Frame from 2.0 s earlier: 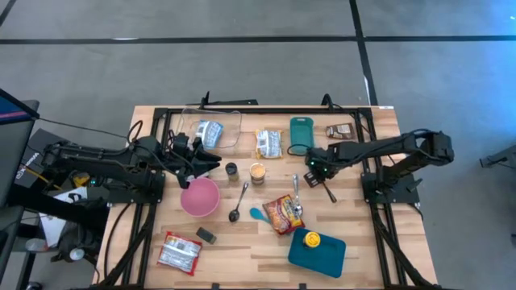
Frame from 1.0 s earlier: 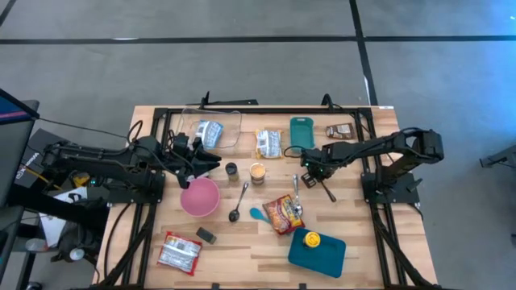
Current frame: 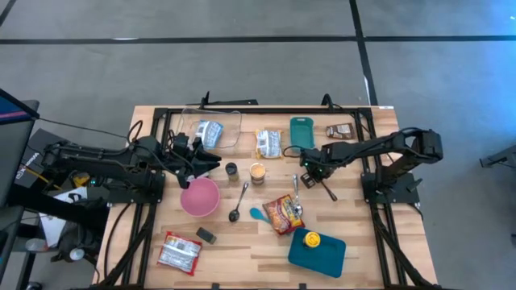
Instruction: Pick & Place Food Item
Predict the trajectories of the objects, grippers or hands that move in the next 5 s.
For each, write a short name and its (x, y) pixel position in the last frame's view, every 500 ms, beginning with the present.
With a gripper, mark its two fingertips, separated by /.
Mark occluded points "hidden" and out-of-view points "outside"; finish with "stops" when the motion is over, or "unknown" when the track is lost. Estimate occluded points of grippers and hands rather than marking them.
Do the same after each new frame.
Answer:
dark metal spoon: (323, 184) (323, 184) (323, 184) (319, 183) (314, 178) (309, 157) (312, 142) (310, 142) stops
robot's right gripper: (315, 177)/(318, 176) (317, 178)/(319, 177) (318, 178)/(318, 178) (313, 174)/(313, 174) (305, 173)/(305, 173) (301, 145)/(301, 145) (308, 133)/(308, 133) (305, 138)/(306, 138) stops

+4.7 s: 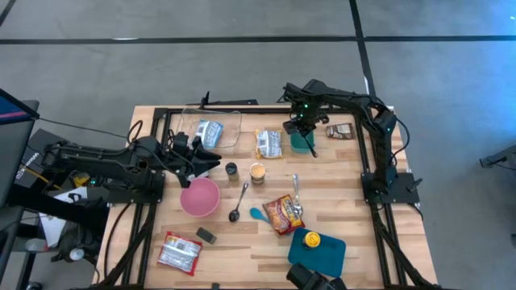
robot's left gripper: (222, 158)/(220, 163) (222, 158)/(220, 163) (222, 158)/(220, 163) (222, 158)/(220, 163) (222, 158)/(220, 163) (222, 158)/(220, 163) (222, 158)/(220, 163) (222, 158)/(220, 163) (222, 157)/(220, 162) (220, 151)/(219, 155) (217, 146)/(215, 151)
robot's right gripper: (303, 136)/(304, 136) (303, 137)/(303, 137) (303, 137)/(304, 137) (303, 136)/(304, 136) (304, 140)/(304, 140) (304, 140)/(304, 140) (301, 138)/(303, 137) (297, 130)/(300, 129) (299, 121)/(302, 119) (301, 111)/(303, 109) (302, 118)/(304, 116)

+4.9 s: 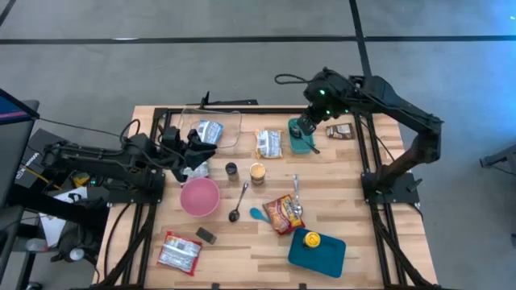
robot's left gripper: (217, 147)/(215, 152) (216, 146)/(215, 151) (216, 144)/(215, 149) (223, 145)/(223, 149) (235, 153)/(236, 157) (238, 156)/(240, 160) (233, 158)/(236, 162) (230, 162)/(234, 165) (230, 161)/(232, 163) (229, 159)/(233, 163) (227, 155)/(237, 165)
robot's right gripper: (303, 115)/(305, 113) (300, 143)/(302, 140) (302, 167)/(304, 163) (307, 169)/(309, 166) (312, 165)/(313, 162) stops

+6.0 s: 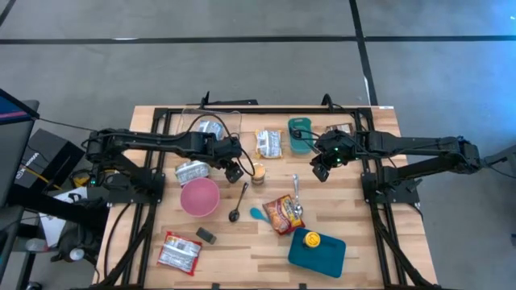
robot's left gripper: (229, 159)/(237, 169) (229, 162)/(236, 171) (229, 165)/(236, 173) (230, 166)/(236, 175) (230, 166)/(236, 174) (232, 165)/(238, 173) (232, 165)/(238, 173) (232, 164)/(238, 171) (230, 157)/(236, 163) (239, 151)/(246, 155) (247, 147)/(253, 149)
robot's right gripper: (310, 164)/(312, 161) (310, 164)/(312, 161) (310, 164)/(312, 161) (310, 164)/(312, 161) (310, 164)/(312, 161) (310, 163)/(312, 161) (310, 163)/(312, 161) (310, 163)/(312, 161) (310, 163)/(311, 161) (303, 160)/(305, 157) (291, 146)/(293, 143)

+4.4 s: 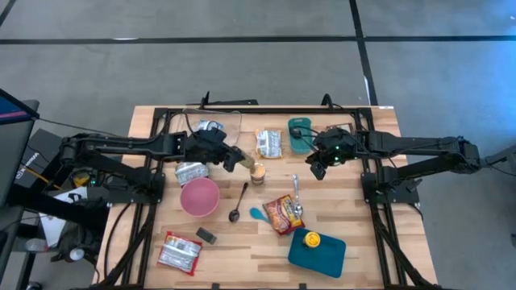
spice jar with black lid: (244, 158) (251, 151) (258, 151) (265, 150) (272, 149) (271, 149) (271, 150) (270, 150) (269, 150) (274, 149) (280, 147)
robot's left gripper: (237, 153)/(244, 157) (244, 148)/(250, 150) (257, 146)/(263, 148) (265, 144)/(271, 146) (265, 145)/(272, 147) (265, 146)/(272, 148) (265, 146)/(271, 148) (264, 146)/(271, 148) (264, 147)/(271, 149) (265, 146)/(272, 149) (264, 141)/(271, 146)
robot's right gripper: (306, 161)/(307, 159) (293, 148)/(294, 146) (290, 146)/(292, 142) (287, 152)/(291, 142) (279, 158)/(285, 144) (272, 157)/(277, 142) (265, 158)/(270, 143) (266, 158)/(271, 143) (266, 157)/(269, 149) (269, 158)/(271, 151) (279, 153)/(282, 146)

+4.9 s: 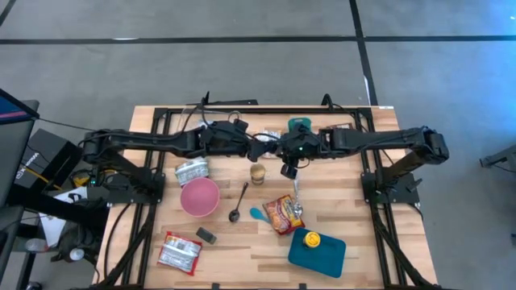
spice jar with black lid: (277, 148) (289, 141) (291, 143) (294, 148) (296, 154) (295, 157) (294, 161) stops
robot's left gripper: (265, 144)/(272, 147) (262, 137)/(268, 146) (262, 138)/(268, 147) (270, 149)/(276, 159) (278, 151)/(284, 161) (281, 151)/(286, 161) (282, 153)/(286, 164) (283, 151)/(288, 164) (287, 151)/(291, 164) stops
robot's right gripper: (277, 154)/(280, 148) (287, 145)/(289, 139) (288, 147)/(292, 141) (289, 152)/(293, 146) (292, 158)/(295, 152) (291, 164)/(294, 158) (290, 163)/(293, 158) (288, 166)/(291, 160) stops

